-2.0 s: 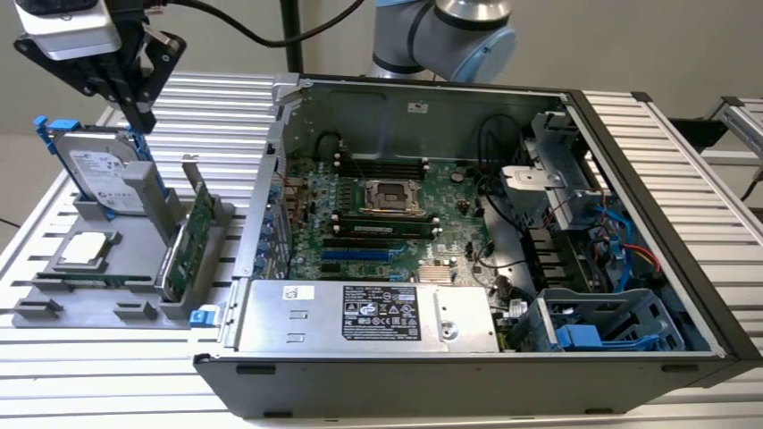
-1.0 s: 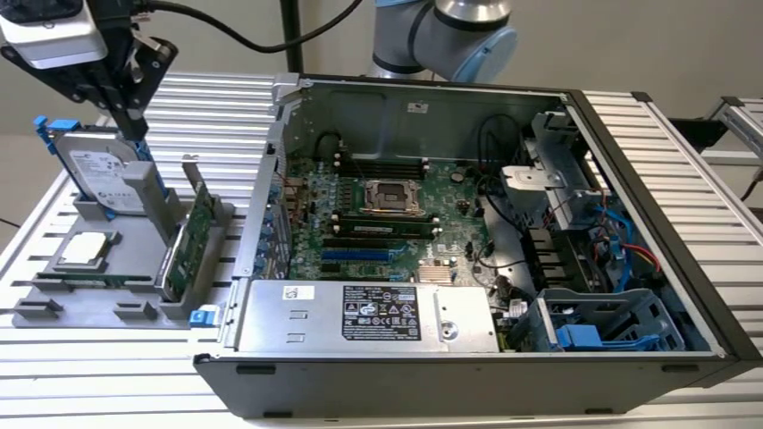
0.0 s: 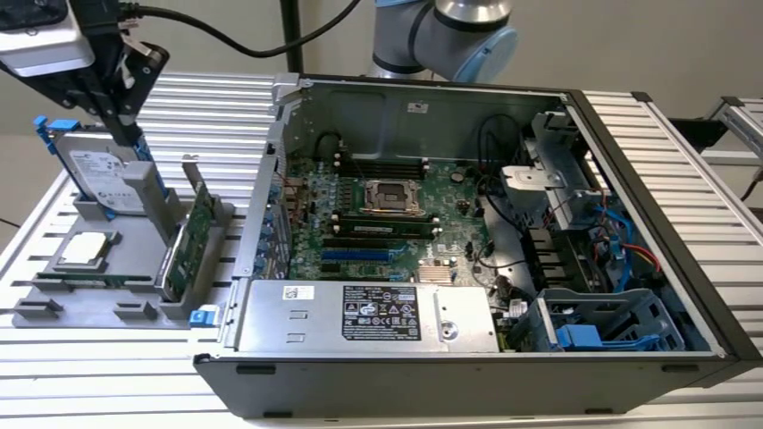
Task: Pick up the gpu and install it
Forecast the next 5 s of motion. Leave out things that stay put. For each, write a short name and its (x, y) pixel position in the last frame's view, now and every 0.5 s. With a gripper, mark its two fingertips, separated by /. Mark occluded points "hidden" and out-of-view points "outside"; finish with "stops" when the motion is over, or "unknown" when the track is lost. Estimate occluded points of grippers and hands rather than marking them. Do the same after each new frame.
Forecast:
gripper: (129, 141)/(129, 141) (125, 144)/(125, 144) (121, 147)/(121, 147) (118, 150)/(118, 150) (115, 152)/(115, 152) (112, 155)/(112, 155) (110, 157)/(110, 157) (109, 158)/(109, 158) stops

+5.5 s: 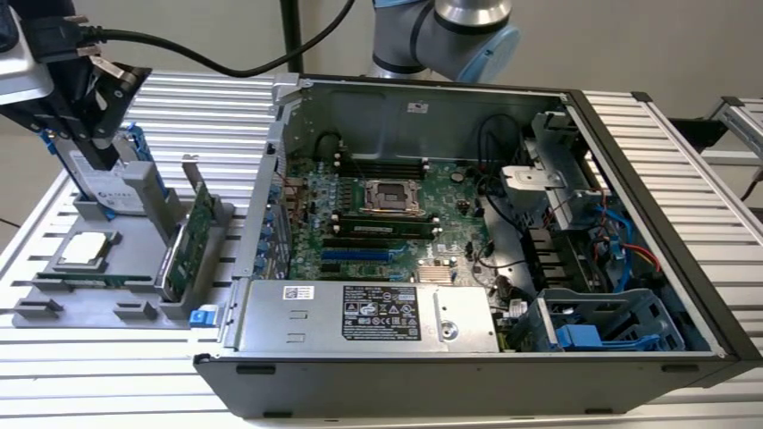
gripper: (106, 164)/(106, 164) (106, 164)/(106, 164) (106, 164)/(106, 164) (148, 156)/(48, 150) (148, 156)/(48, 150) (149, 157)/(48, 151) (150, 160)/(51, 154) (153, 163)/(54, 157) stops

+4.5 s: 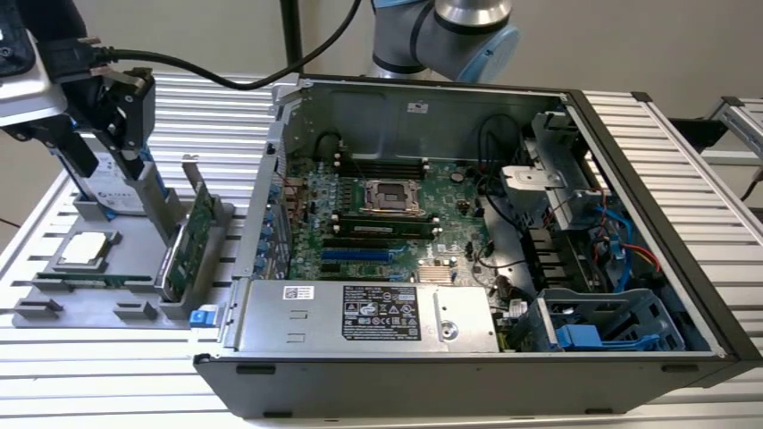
gripper: (155, 166)/(56, 161) (155, 167)/(57, 161) (156, 168)/(58, 163) (157, 171)/(60, 165) (158, 173)/(61, 168) (159, 176)/(63, 171) (160, 179)/(65, 173) (161, 181)/(67, 176) (162, 184)/(68, 179) stops

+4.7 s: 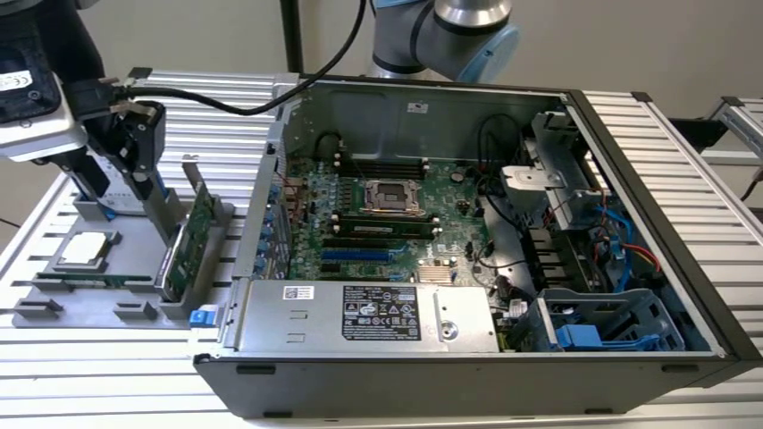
gripper: (163, 187)/(70, 182) (164, 189)/(72, 184) (165, 191)/(73, 186) (166, 193)/(74, 189) (167, 195)/(75, 191) (167, 197)/(76, 193) (168, 200)/(77, 195) (168, 202)/(78, 197) (169, 204)/(79, 200) stops

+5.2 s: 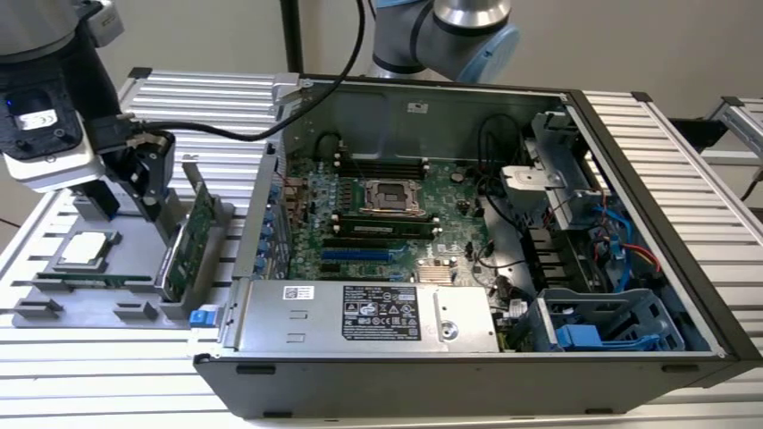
gripper: (171, 209)/(82, 205) (171, 212)/(83, 207) (172, 214)/(84, 210) (173, 216)/(85, 212) (173, 218)/(85, 214) (173, 218)/(85, 214) (173, 219)/(86, 215) (174, 220)/(87, 216) (175, 222)/(88, 218) stops

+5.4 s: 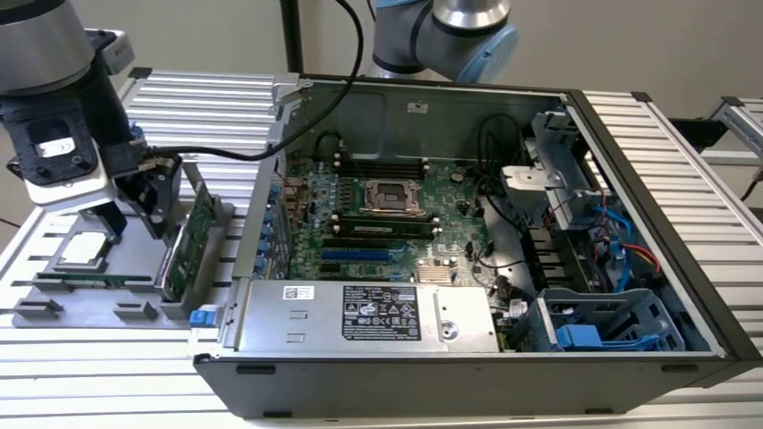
gripper: (177, 227)/(91, 223) (177, 229)/(92, 225) (178, 230)/(93, 226) (178, 232)/(93, 228) (179, 233)/(94, 230) (179, 235)/(95, 231) (180, 237)/(96, 233) (180, 238)/(97, 234) stops

